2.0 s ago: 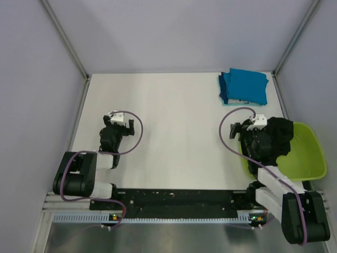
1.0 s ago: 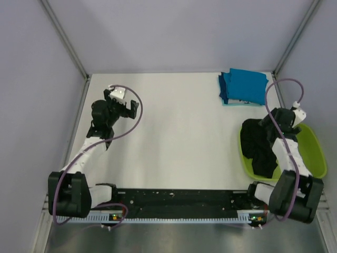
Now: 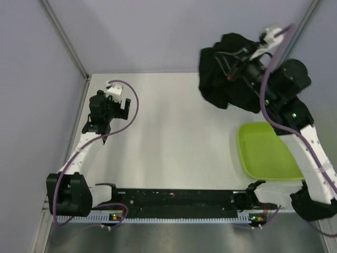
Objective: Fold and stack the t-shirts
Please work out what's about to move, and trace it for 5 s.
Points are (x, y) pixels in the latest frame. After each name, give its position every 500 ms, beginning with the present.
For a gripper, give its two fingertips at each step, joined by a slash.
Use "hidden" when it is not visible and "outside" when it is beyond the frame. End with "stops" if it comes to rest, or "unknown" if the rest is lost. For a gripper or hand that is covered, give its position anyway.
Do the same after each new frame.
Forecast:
black t-shirt: (234, 73) (183, 111) (159, 128) (159, 128) (164, 121) (182, 118) (163, 120) (156, 123) (156, 123) (158, 115) (160, 106)
robot's left gripper: (110, 102)/(127, 107) (75, 105)/(95, 103) (131, 126)/(139, 136) (146, 166)/(146, 176) (128, 119)/(128, 119) (79, 89)/(79, 89) (99, 74)/(99, 74) (115, 93)/(124, 101) (115, 156)/(122, 167) (114, 146)/(114, 146) (76, 84)/(76, 84)
robot's right gripper: (215, 52)/(216, 51) (169, 79)/(170, 78) (201, 108)/(213, 107) (194, 131)/(199, 130) (211, 103)/(211, 103) (267, 82)/(268, 81) (206, 81)/(209, 80) (204, 102)/(215, 100) (188, 121)/(197, 119) (195, 115)/(195, 115) (233, 69)/(234, 68)

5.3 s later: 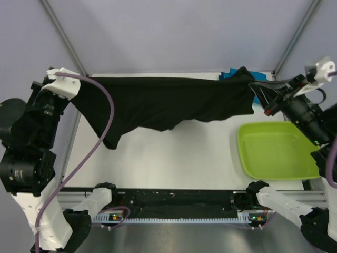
black t-shirt: (161, 101) (171, 124) (176, 129) (178, 131) (178, 131) (178, 131) (176, 128) (176, 126) (190, 125) (204, 124) (200, 112)
robot's left gripper: (53, 78)/(53, 78) (76, 73)/(76, 73) (106, 82)/(117, 90) (123, 151)/(125, 163) (123, 164)/(123, 164) (109, 148)/(109, 148) (120, 161)/(121, 171) (129, 166)/(129, 177) (161, 170)/(157, 184) (174, 164)/(169, 178) (150, 131)/(150, 131)
robot's right gripper: (250, 79)/(251, 79) (226, 49)/(226, 49) (199, 75)/(211, 72) (209, 137)/(223, 135) (212, 176)/(221, 176) (219, 170)/(220, 170) (220, 164)/(221, 164) (229, 134)/(230, 134) (234, 86)/(234, 86) (235, 62)/(235, 61) (235, 62)/(236, 61)

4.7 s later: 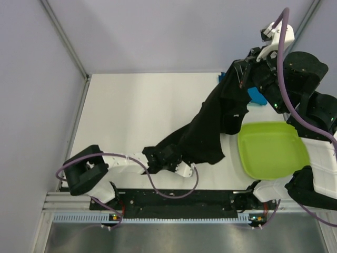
black t-shirt: (211, 124) (192, 104) (182, 114) (179, 113) (184, 112) (181, 110) (163, 113) (159, 78) (162, 71) (166, 106) (167, 130)
robot's left gripper: (171, 158)/(171, 158) (125, 94)/(130, 100) (139, 111)/(142, 120) (144, 128)/(148, 137) (136, 121)/(136, 121) (55, 69)/(55, 69) (39, 59)/(39, 59) (57, 30)/(57, 30) (48, 41)/(48, 41) (94, 145)/(94, 145) (96, 146)/(96, 146)
robot's right gripper: (236, 61)/(237, 61) (222, 62)/(222, 62) (204, 79)/(205, 79) (209, 80)/(210, 80) (228, 76)/(229, 76) (259, 65)/(259, 65) (279, 63)/(279, 63) (233, 23)/(234, 23) (240, 42)/(240, 42) (215, 154)/(215, 154) (215, 149)/(216, 149)

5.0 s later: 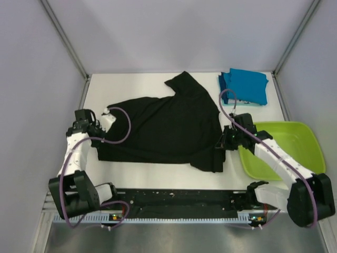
black t-shirt: (167, 130) (167, 122) (168, 120) (170, 120) (170, 120) (170, 124) (169, 141) stops
robot's left gripper: (97, 143)/(97, 143) (100, 130)/(100, 130) (101, 129)/(101, 129) (100, 120)/(105, 123) (112, 141)/(116, 148) (108, 142)/(108, 142) (103, 150)/(110, 165) (103, 113)/(113, 117) (104, 120)/(116, 121) (110, 120)/(118, 121) (111, 125)/(119, 126)
robot's right gripper: (216, 146)/(217, 146) (217, 128)/(217, 128) (216, 122)/(217, 122) (219, 118)/(231, 119) (217, 144)/(227, 145) (224, 147)/(224, 147) (226, 168)/(239, 170) (201, 94)/(215, 91) (183, 97)/(194, 91) (185, 97)/(187, 96) (190, 103)/(190, 103)

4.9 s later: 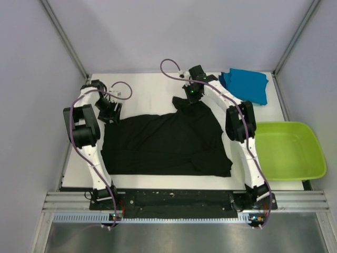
black t-shirt: (171, 143) (165, 146) (165, 151) (168, 154) (168, 154) (168, 154) (167, 153) (164, 151) (166, 153) stops
robot's left gripper: (110, 124)/(119, 125) (115, 122)/(115, 122) (109, 133)/(109, 133) (106, 146)/(113, 149) (114, 141)/(119, 144) (114, 156)/(114, 156) (110, 132)/(110, 132) (111, 134)/(111, 134) (108, 152)/(109, 153) (103, 129)/(112, 133) (109, 133)/(112, 134)
robot's right gripper: (189, 103)/(189, 103) (199, 106)/(199, 105) (211, 142)/(212, 142) (212, 154)/(213, 153) (212, 153)/(213, 153) (214, 153)/(214, 153) (214, 136)/(214, 136) (215, 141)/(215, 141) (214, 156)/(215, 156) (215, 138)/(223, 139) (214, 139)/(214, 139)

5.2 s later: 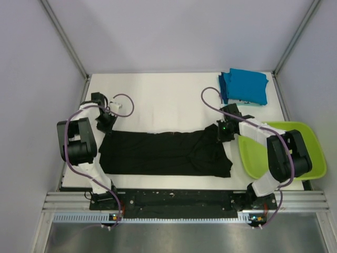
black t-shirt: (166, 153) (166, 153) (166, 153) (166, 152) (165, 150) (161, 147) stops
robot's left gripper: (111, 135)/(111, 135) (108, 136)/(109, 136) (110, 132)/(120, 134) (115, 133)/(115, 133) (109, 134)/(109, 134) (105, 136)/(105, 136) (103, 137)/(106, 137) (123, 102)/(130, 105) (189, 133)/(192, 137) (195, 129)/(197, 132) (195, 134)/(195, 134)
robot's right gripper: (218, 141)/(218, 141) (220, 146)/(224, 146) (215, 128)/(220, 128) (223, 129)/(224, 129) (218, 119)/(219, 119) (217, 120)/(228, 120) (217, 155)/(228, 155) (212, 135)/(220, 136) (210, 136)/(215, 137) (212, 138)/(213, 139) (213, 140)/(214, 140)

